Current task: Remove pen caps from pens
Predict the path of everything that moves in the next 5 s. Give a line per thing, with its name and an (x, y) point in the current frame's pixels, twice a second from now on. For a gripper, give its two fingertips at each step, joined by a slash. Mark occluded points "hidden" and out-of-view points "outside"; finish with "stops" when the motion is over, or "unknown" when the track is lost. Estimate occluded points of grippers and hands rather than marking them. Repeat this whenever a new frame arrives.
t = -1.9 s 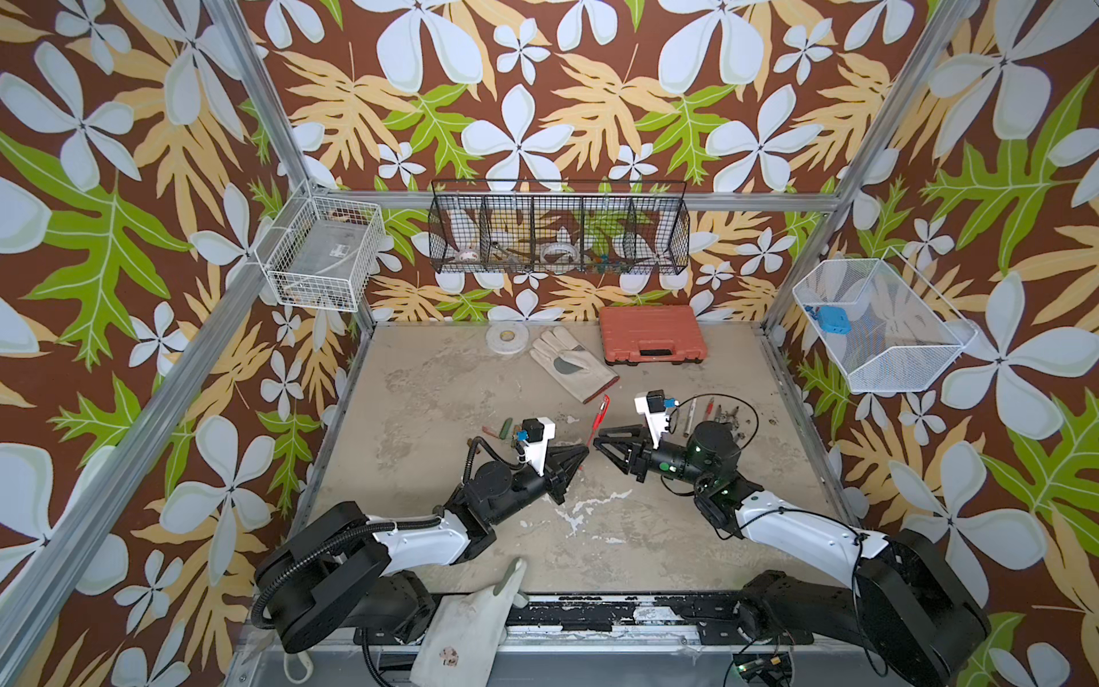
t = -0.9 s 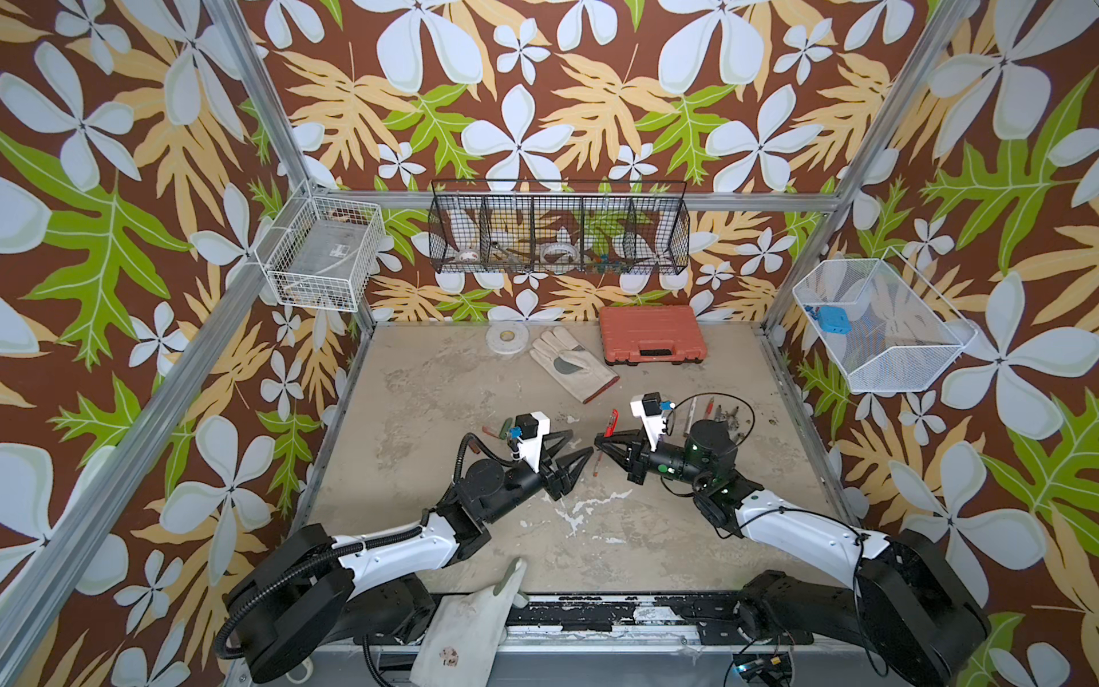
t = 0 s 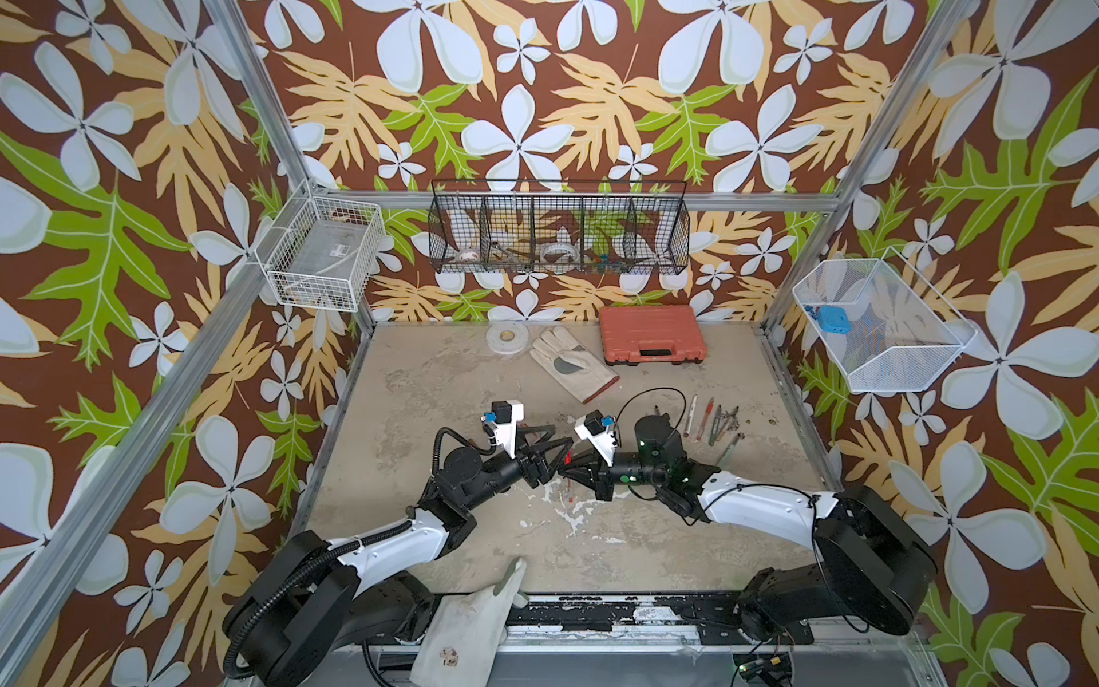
robot's left gripper: (556, 429)/(571, 441) (562, 433)/(574, 443) (571, 442)/(576, 447) (576, 447)/(578, 449) (558, 433)/(560, 435) (566, 440)/(567, 441) (568, 438)/(574, 446) (565, 438)/(571, 446) (569, 442)/(570, 443) (557, 434)/(560, 435) (549, 442)/(551, 444)

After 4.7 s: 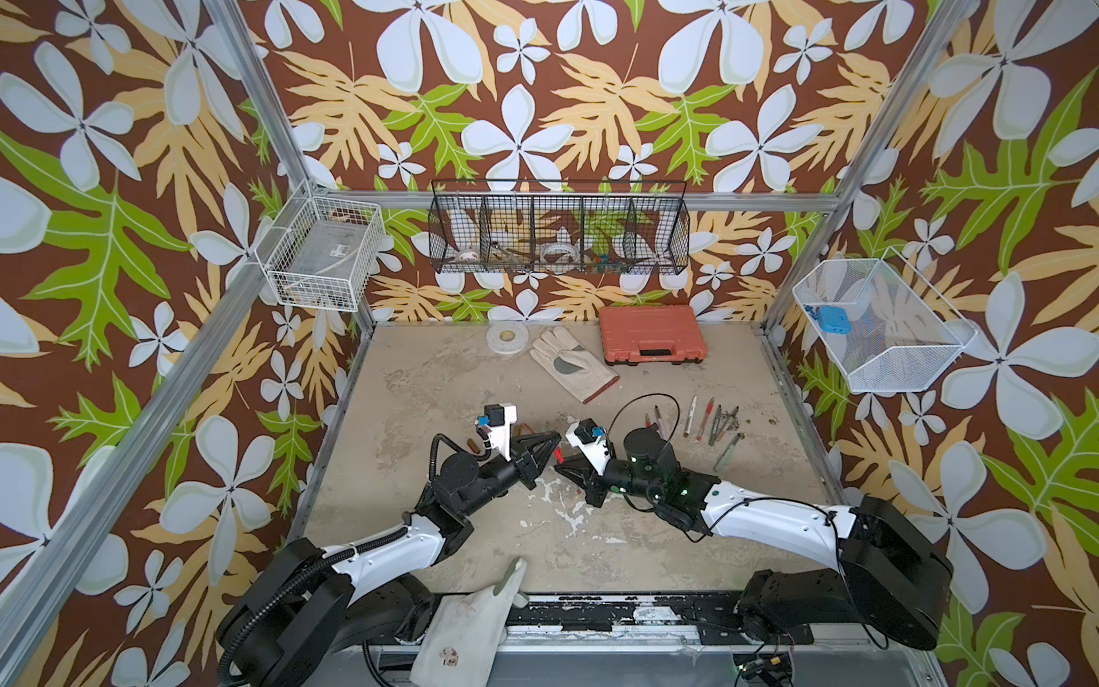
red pen: (565, 467) (559, 471) (560, 468) (580, 458) (625, 431) (661, 435) (669, 433) (666, 441) stops
robot's left gripper: (555, 434)/(558, 435) (548, 442)/(549, 444) (540, 431)/(542, 433) (531, 425)/(533, 426) (509, 417)/(512, 416) (480, 430)/(484, 428) (478, 435)/(482, 433) (482, 437)/(485, 435) (479, 437)/(490, 433) (472, 428)/(498, 422) (417, 418)/(461, 403)
robot's right gripper: (558, 466)/(558, 465) (555, 476)/(555, 475) (558, 472)/(558, 470) (571, 468)/(572, 467) (622, 430)/(623, 430) (659, 432)/(660, 433) (670, 433)/(671, 433) (669, 437)/(670, 438) (661, 437)/(673, 439) (667, 425)/(686, 428) (694, 393)/(740, 399)

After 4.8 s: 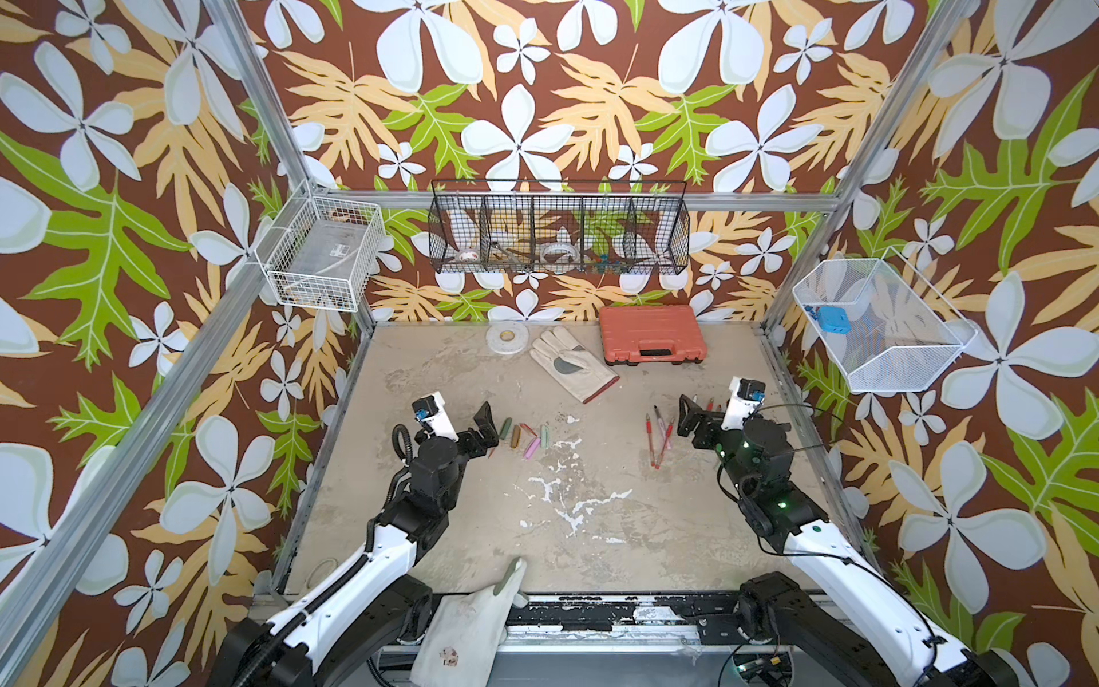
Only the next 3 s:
robot's left gripper: (445, 416)/(487, 405) (386, 438)/(433, 420) (395, 439)/(440, 426) (407, 423)/(451, 416) stops
robot's right gripper: (683, 397)/(726, 402) (712, 411)/(757, 418) (713, 421)/(755, 426) (700, 417)/(743, 419) stops

